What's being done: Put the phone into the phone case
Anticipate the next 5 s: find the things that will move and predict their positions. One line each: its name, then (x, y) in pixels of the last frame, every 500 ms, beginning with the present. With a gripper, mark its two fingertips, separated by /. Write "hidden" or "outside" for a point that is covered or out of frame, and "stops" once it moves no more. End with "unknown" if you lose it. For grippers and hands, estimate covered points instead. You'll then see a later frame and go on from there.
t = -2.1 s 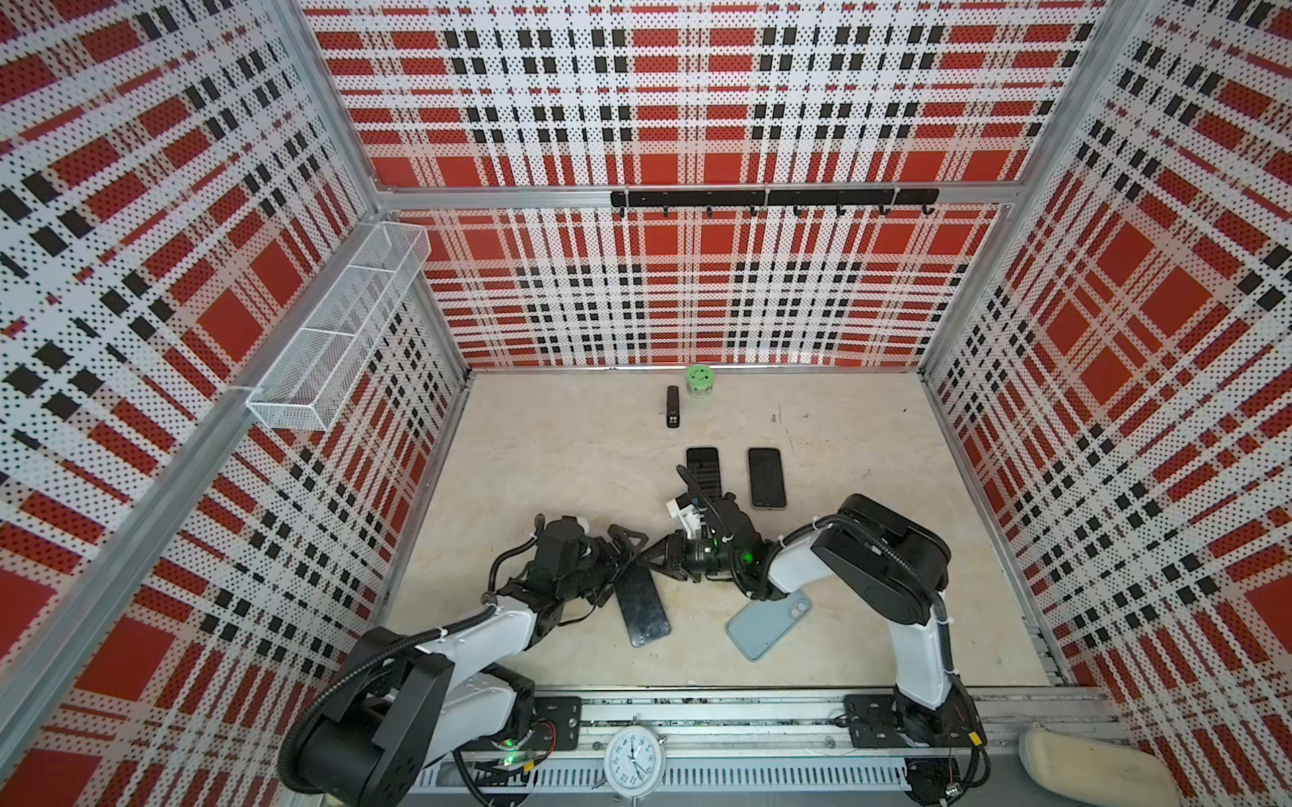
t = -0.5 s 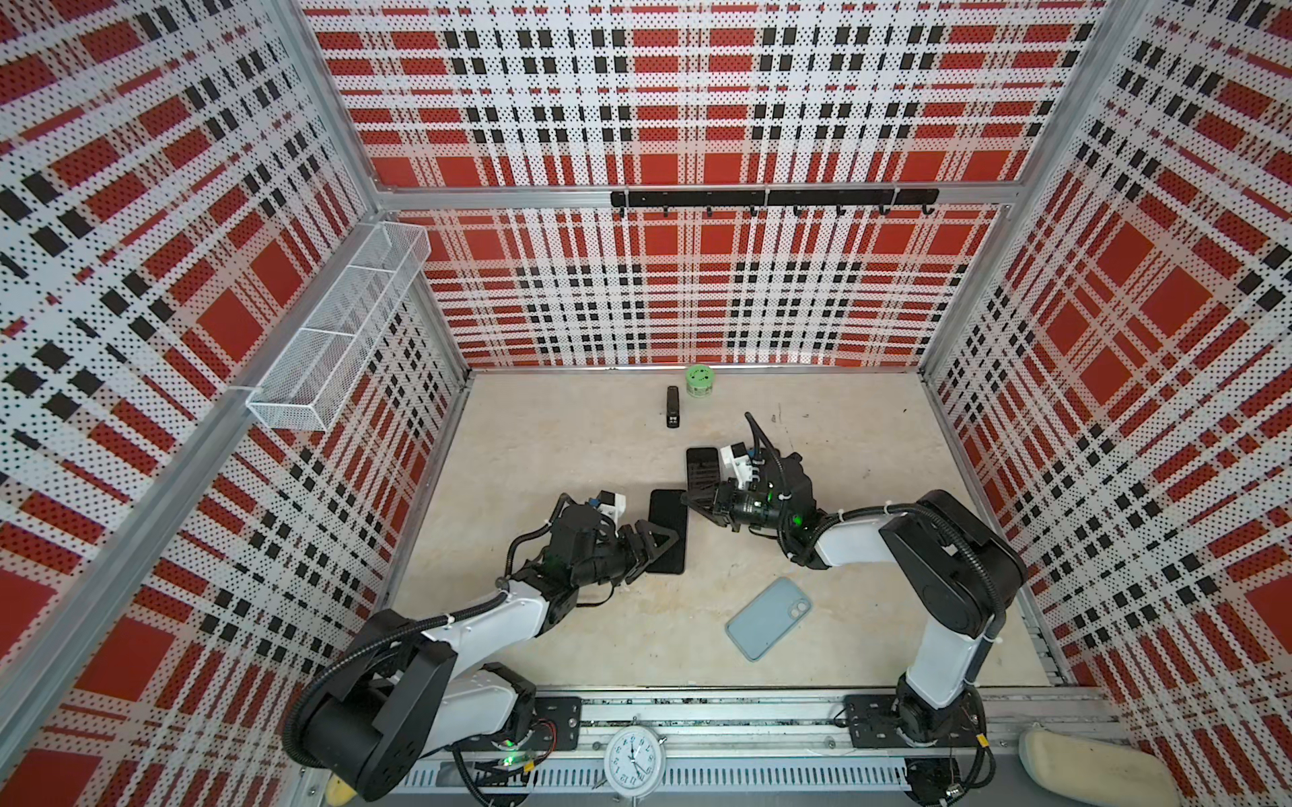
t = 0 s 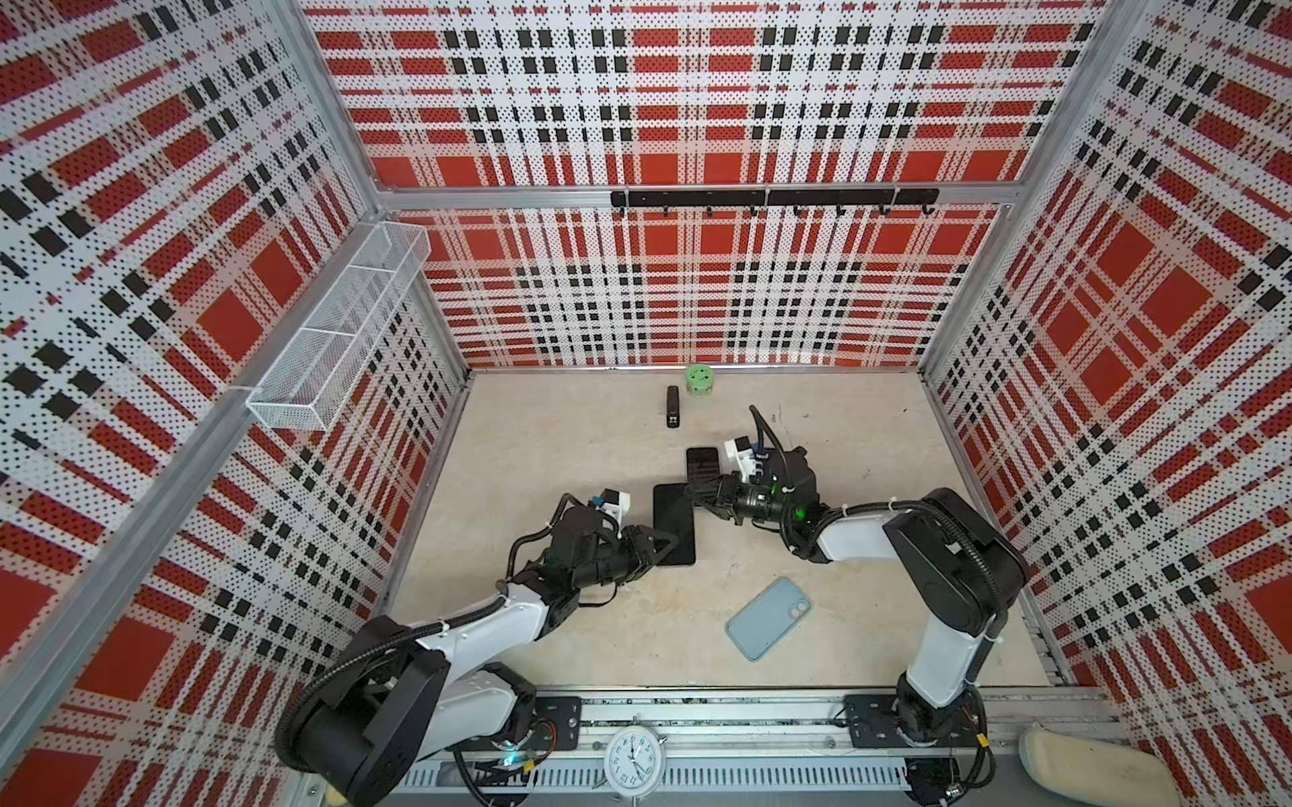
black smartphone: (672, 523) (680, 512) (713, 483) (736, 485) (735, 480) (746, 476) (750, 464) (754, 453) stops
robot's left gripper: (671, 547)/(677, 541) (677, 531)/(679, 529) (704, 503)/(705, 502) (726, 506)/(727, 506) (725, 503)/(727, 502) (739, 498)/(740, 498) (741, 495)/(744, 492) (740, 508)/(750, 504) (753, 513)/(764, 510) (750, 488)/(757, 486) (752, 475)/(753, 475)
robot's right gripper: (686, 489)/(687, 491) (710, 466)/(712, 474) (736, 468)/(739, 471) (738, 473)/(741, 474) (776, 443)/(780, 445) (742, 460)/(743, 460) (744, 451)/(744, 451) (755, 429)/(756, 430) stops

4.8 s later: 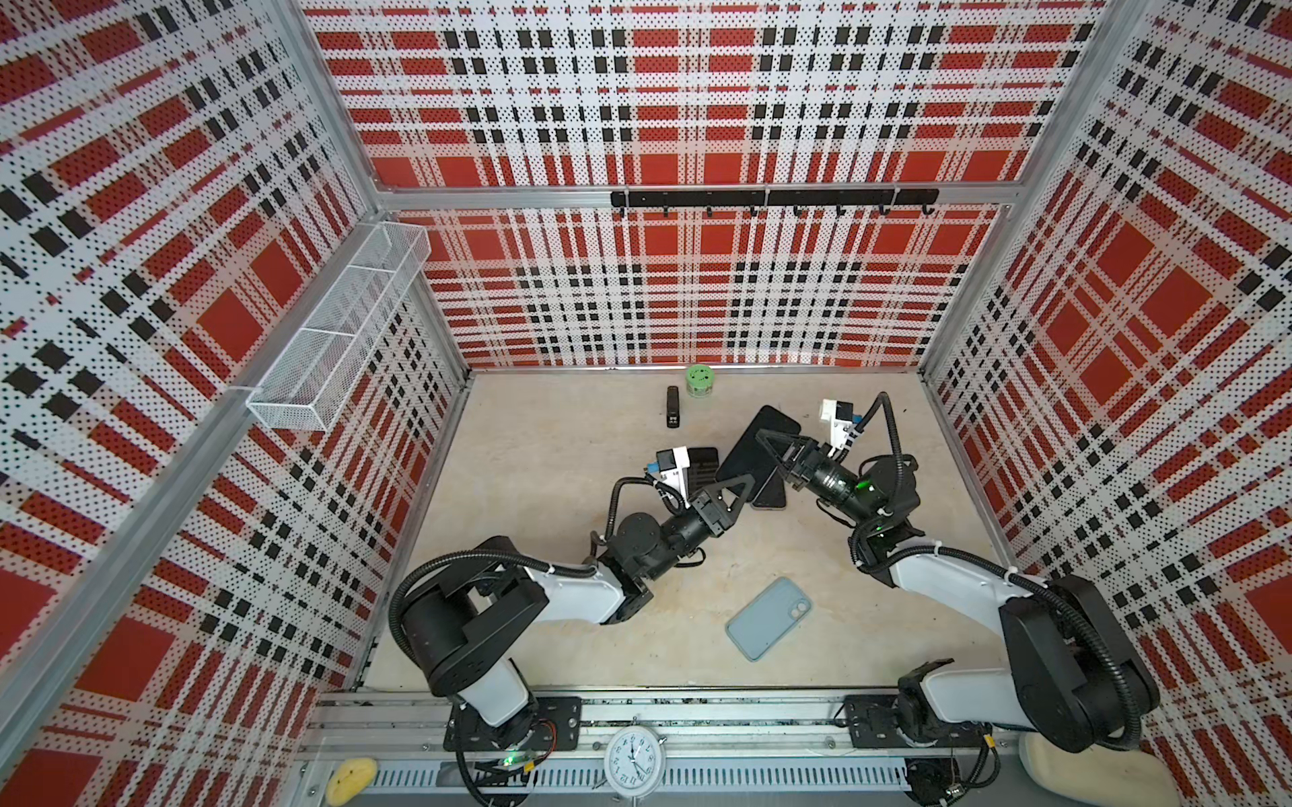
black smartphone: (759, 454) (737, 452) (686, 472) (646, 490) (642, 495) (635, 491) (633, 489) (672, 502) (725, 514) (747, 510) (752, 504)
light blue phone case: (767, 617) (767, 617) (767, 617) (767, 617) (763, 614) (744, 599) (725, 576) (715, 566) stops
robot's left gripper: (750, 479)/(753, 478) (728, 474)/(729, 473) (645, 464)/(647, 463) (637, 513)/(638, 512) (630, 519)/(632, 518) (622, 515)/(624, 514) (623, 508)/(625, 507) (639, 517)/(640, 517) (708, 535)/(709, 535) (725, 526)/(726, 526) (706, 504)/(707, 499)
robot's right gripper: (759, 432)/(758, 433) (758, 435)/(758, 443) (777, 496)/(800, 501) (784, 604)/(810, 601) (782, 592)/(804, 588) (779, 586)/(784, 585) (760, 562)/(760, 562) (748, 546)/(762, 546) (780, 489)/(791, 496) (771, 484)/(769, 488) (766, 485)/(766, 485)

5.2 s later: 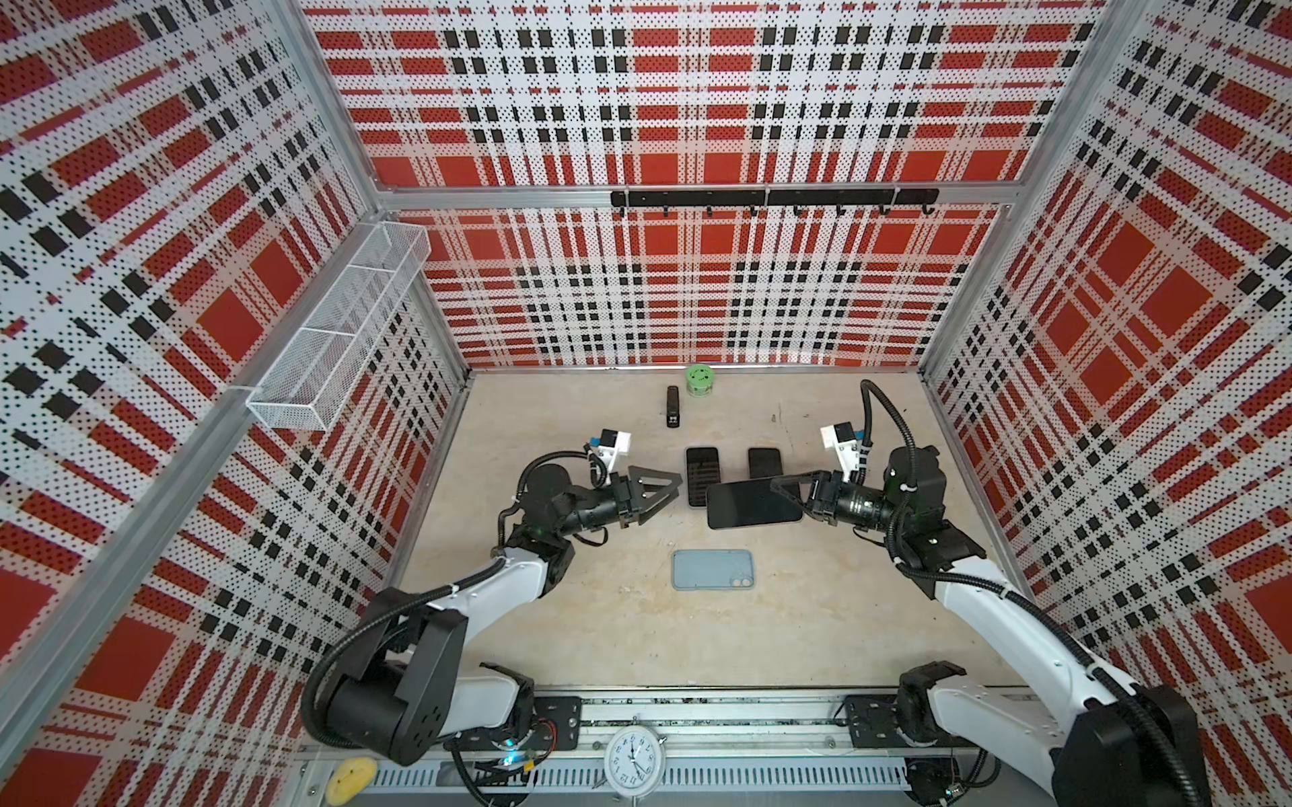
black smartphone: (753, 502) (727, 551) (717, 548) (712, 547) (715, 550) (726, 558) (731, 561) (730, 560) (730, 555) stops
light blue phone case: (713, 569) (713, 569) (705, 562) (705, 561) (710, 561) (725, 562) (731, 563) (730, 562) (730, 557) stops
robot's left gripper: (676, 492)/(679, 481) (627, 531)/(655, 512) (641, 566)/(674, 547) (664, 555)/(691, 535) (667, 549)/(689, 528) (677, 549)/(697, 529) (677, 550)/(702, 531) (679, 558)/(712, 545) (689, 566)/(717, 556) (694, 561)/(718, 550) (700, 563)/(723, 553)
robot's right gripper: (771, 485)/(772, 486) (734, 535)/(736, 536) (723, 534)/(725, 536) (716, 536)/(718, 538) (722, 541)/(727, 545) (734, 542)/(759, 550) (753, 544)/(788, 553) (753, 556)/(783, 568) (738, 541)/(761, 554) (746, 538)/(764, 550) (743, 537)/(754, 545)

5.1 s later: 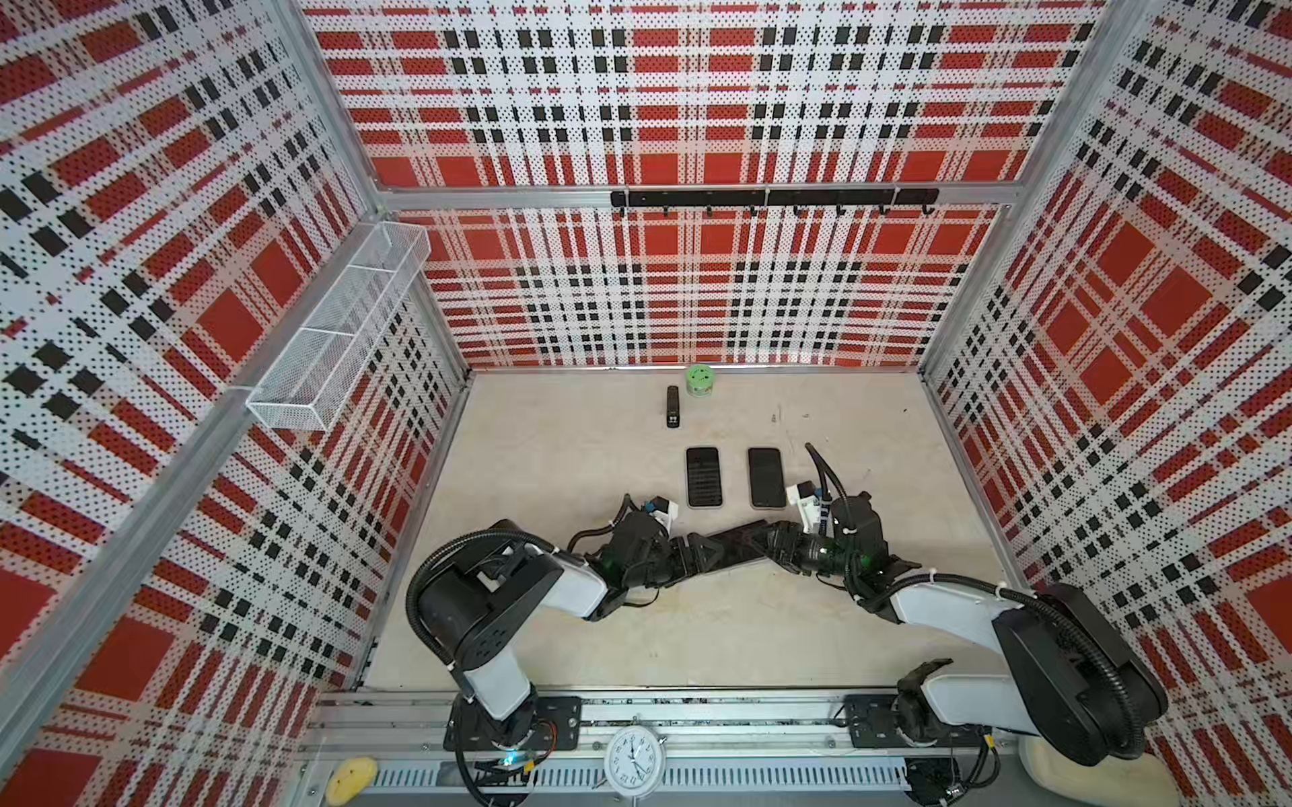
black smartphone: (731, 547) (741, 527) (751, 506) (751, 485) (738, 476) (734, 477) (735, 477) (735, 475) (729, 473) (720, 464) (735, 442)
light blue phone case: (731, 549) (741, 529) (751, 508) (751, 485) (738, 476) (734, 477) (735, 477) (735, 475) (729, 473) (720, 464) (735, 442)
robot's left gripper: (700, 563)/(723, 553) (701, 563)/(724, 553) (691, 551)/(714, 539) (669, 494)/(694, 490) (704, 504)/(718, 503) (719, 499)/(723, 498) (720, 500)/(722, 501) (724, 499)/(725, 500) (724, 501)/(725, 501) (703, 482)/(704, 482) (730, 466)/(732, 466)
robot's right gripper: (744, 537)/(753, 544) (750, 541)/(753, 543) (758, 540)/(761, 542) (776, 481)/(776, 483) (765, 475)/(764, 477) (762, 474)/(760, 475) (767, 471)/(762, 475) (767, 451)/(765, 453) (767, 450)/(766, 452) (799, 447)/(799, 451) (769, 454)/(769, 459)

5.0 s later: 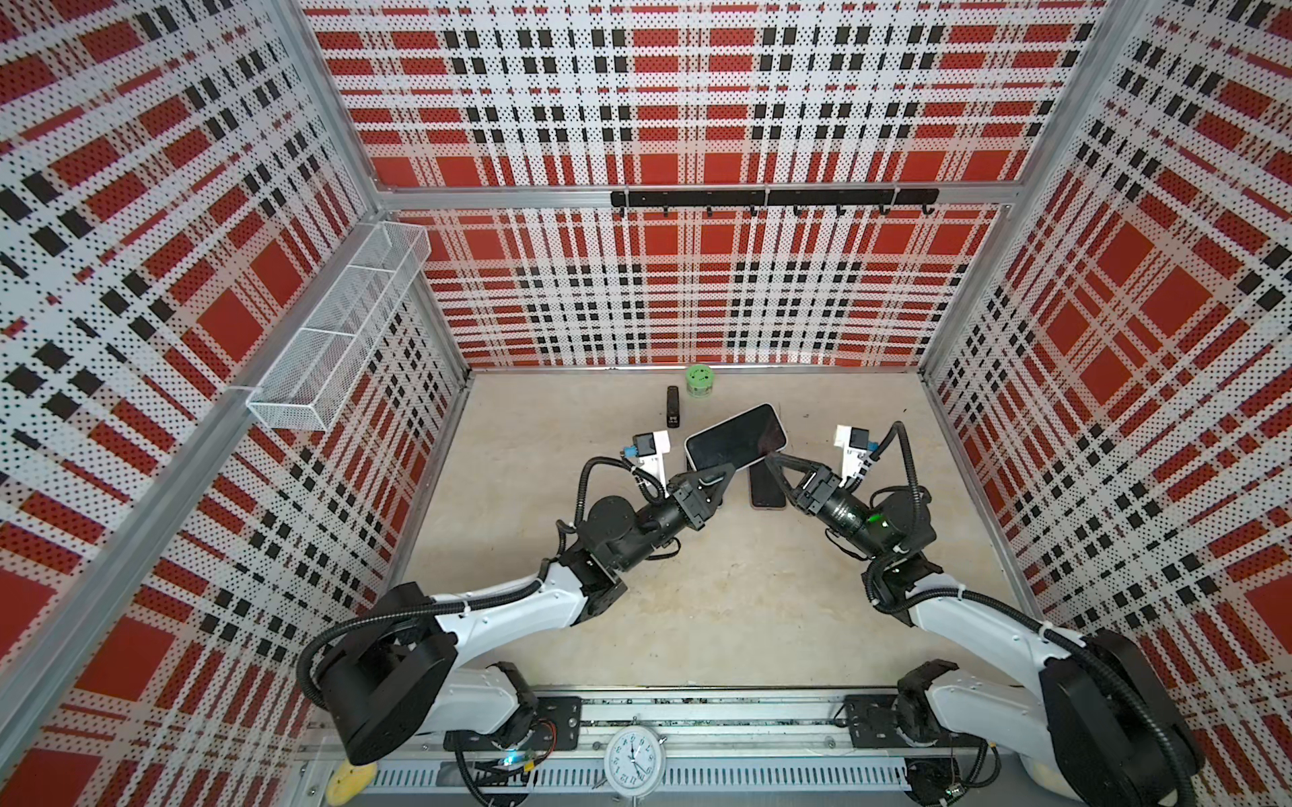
black smartphone: (735, 442) (753, 446) (762, 436) (760, 468) (750, 494) (742, 501) (665, 481) (647, 475) stops
light blue phone case: (735, 442) (753, 446) (762, 436) (760, 468) (750, 494) (742, 501) (665, 481) (647, 475) stops
robot's left gripper: (730, 466)/(732, 466) (748, 470)/(750, 470) (732, 464)/(746, 465) (679, 471)/(707, 491) (719, 524)/(733, 537) (734, 528)/(736, 530) (647, 494)/(651, 493) (642, 494)/(646, 493) (646, 491)/(651, 489) (612, 486)/(636, 476) (499, 432)/(554, 415)
robot's right gripper: (769, 454)/(769, 459) (767, 427)/(766, 428) (768, 421)/(768, 421) (760, 454)/(760, 454) (744, 476)/(743, 476) (743, 476)/(742, 475) (766, 465)/(778, 471) (773, 482)/(788, 488) (773, 486)/(787, 493) (787, 489)/(810, 496) (855, 473)/(893, 477)

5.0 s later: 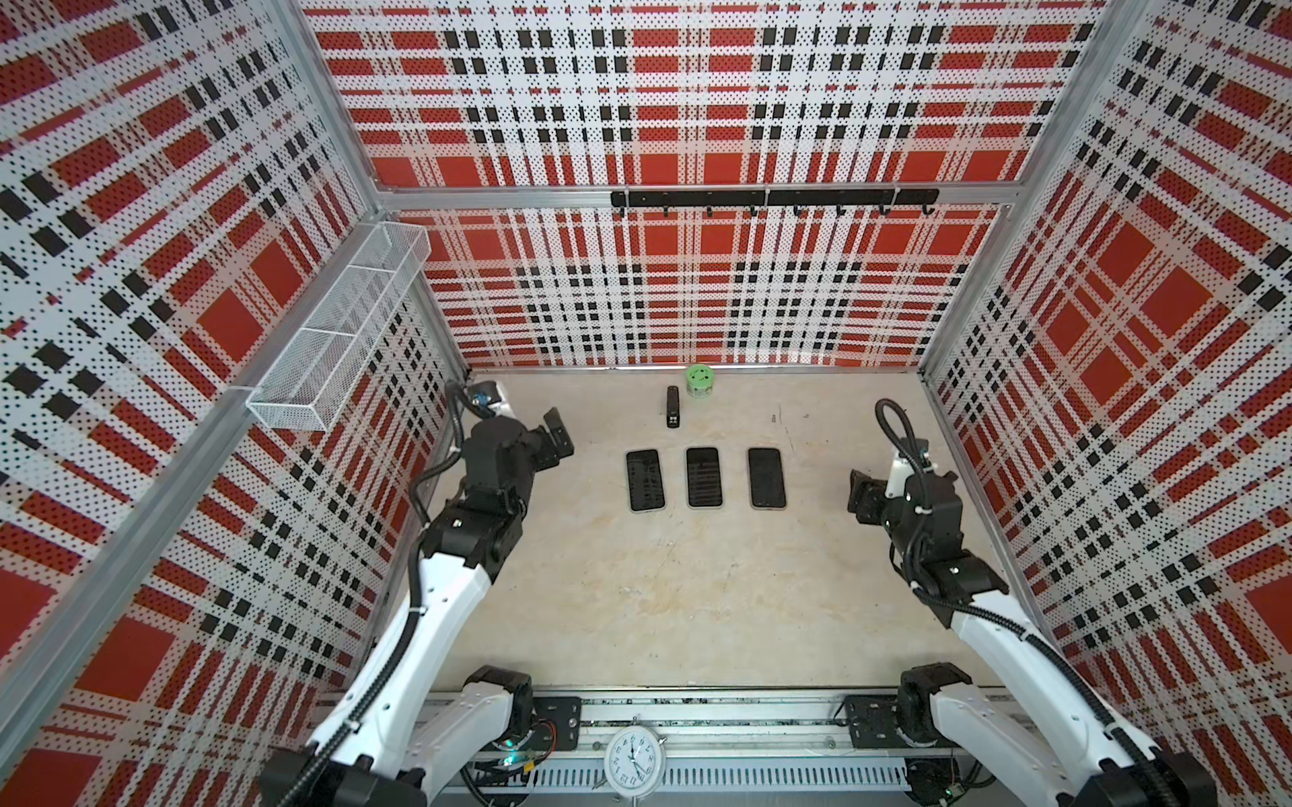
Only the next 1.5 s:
robot's left gripper: (500, 432)/(554, 415) (485, 505)/(537, 493) (515, 478)/(561, 475) (518, 471)/(566, 468)

